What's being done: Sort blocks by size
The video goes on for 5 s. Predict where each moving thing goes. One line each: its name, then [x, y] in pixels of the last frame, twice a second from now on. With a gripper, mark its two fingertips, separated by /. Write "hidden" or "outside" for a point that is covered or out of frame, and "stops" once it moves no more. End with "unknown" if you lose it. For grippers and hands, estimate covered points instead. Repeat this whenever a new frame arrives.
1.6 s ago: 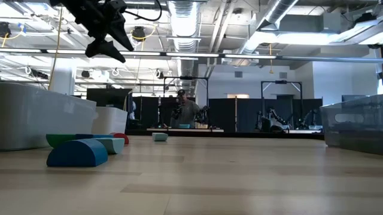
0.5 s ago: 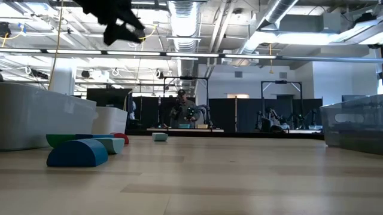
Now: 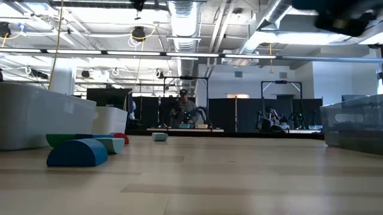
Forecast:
robot's left gripper: outside outside outside outside outside outside outside [180, 38]/[178, 37] [142, 63]/[142, 63] [106, 90]/[108, 90] [97, 105]/[100, 105]
robot's right gripper: outside/[336, 14] outside outside outside outside outside outside outside/[263, 3] outside/[315, 2] outside outside/[318, 13]

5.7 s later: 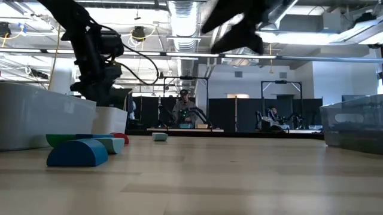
robot's left gripper: [100, 110]/[107, 109] [111, 79]/[116, 72] [111, 60]/[114, 50] [111, 61]/[114, 50] [111, 61]/[114, 50] [108, 59]/[110, 47] [108, 59]/[111, 47] [108, 59]/[111, 47] [108, 59]/[111, 47] [108, 58]/[110, 46] [107, 60]/[107, 48]
robot's right gripper: [202, 30]/[211, 52] [159, 64]/[171, 83] [152, 104]/[167, 116] [156, 107]/[172, 116] [159, 111]/[175, 118] [149, 124]/[167, 132] [153, 129]/[171, 135] [155, 136]/[173, 141] [161, 138]/[172, 140] [164, 141]/[172, 143] [145, 127]/[159, 133]

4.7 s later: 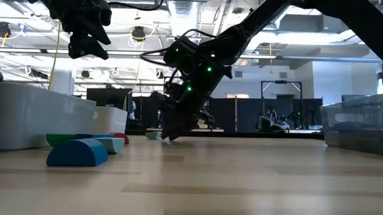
robot's left gripper: [108, 58]/[110, 46] [107, 75]/[107, 65] [150, 85]/[147, 81] [154, 89]/[150, 88] [153, 115]/[148, 116] [154, 118]/[151, 118] [158, 125]/[154, 125] [158, 133]/[154, 133] [158, 133]/[154, 132] [159, 128]/[153, 126] [155, 140]/[149, 140]
robot's right gripper: [159, 137]/[168, 139] [154, 120]/[169, 126] [207, 66]/[218, 79] [329, 32]/[332, 52] outside outside outside outside outside outside outside

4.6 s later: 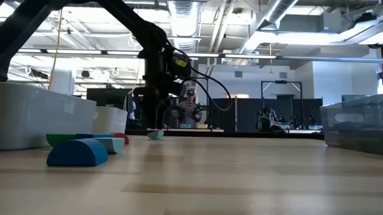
pale teal half-round block: [156, 135] [157, 136] [158, 131] [152, 106] [122, 90] hidden hidden hidden hidden hidden hidden
robot's left gripper: [158, 129]/[152, 128] [156, 140]/[150, 140] [156, 139]/[153, 139] [149, 107]/[148, 106] [119, 89]/[121, 87] [90, 108]/[92, 107] [89, 109]/[94, 107] [102, 86]/[108, 80] [113, 95]/[118, 90] [115, 120]/[121, 118] [112, 135]/[118, 137]
robot's right gripper: outside outside outside outside outside outside outside outside outside/[375, 19] outside outside

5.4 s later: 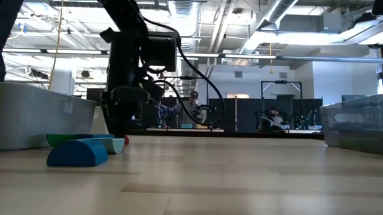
red half-round block: [119, 139] [120, 130] [127, 82] [111, 84] hidden hidden hidden hidden hidden hidden hidden
blue half-round block: [77, 153] [77, 153] [77, 153] [77, 153] [77, 153] [77, 153] [77, 153] [77, 153] [35, 157] [23, 158] [23, 158]
robot's left gripper: [114, 143]/[118, 146] [111, 139]/[111, 140] [125, 87]/[125, 87] [107, 83]/[111, 83] [108, 91]/[111, 91] [116, 85]/[122, 81] [121, 45]/[121, 33] [114, 32]/[106, 15] [115, 30]/[107, 12] [113, 27]/[104, 8] [116, 25]/[108, 5]
robot's right gripper: outside/[382, 12] outside/[380, 14] outside/[381, 15] outside/[369, 21] [276, 28]/[285, 57] [204, 31]/[205, 65] [127, 111]/[140, 122] [100, 119]/[118, 123] [33, 163]/[74, 156] [31, 166]/[73, 158] [20, 162]/[71, 155]

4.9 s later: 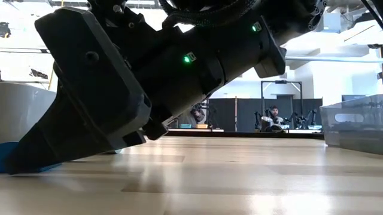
blue half-round block: [23, 158] [23, 158] [33, 152] [103, 49] hidden hidden hidden hidden hidden [149, 32] [109, 87]
robot's left gripper: [114, 27]/[106, 7] [117, 25]/[109, 4] [117, 25]/[109, 4] [125, 20]/outside outside outside outside outside outside [151, 42]/[154, 38] [107, 94]/[111, 93]
robot's right gripper: [22, 163]/[72, 155] [19, 157]/[68, 153] [35, 153]/[60, 154] [90, 53]/[104, 63] outside outside outside outside outside [215, 2]/[225, 7] outside/[251, 6]

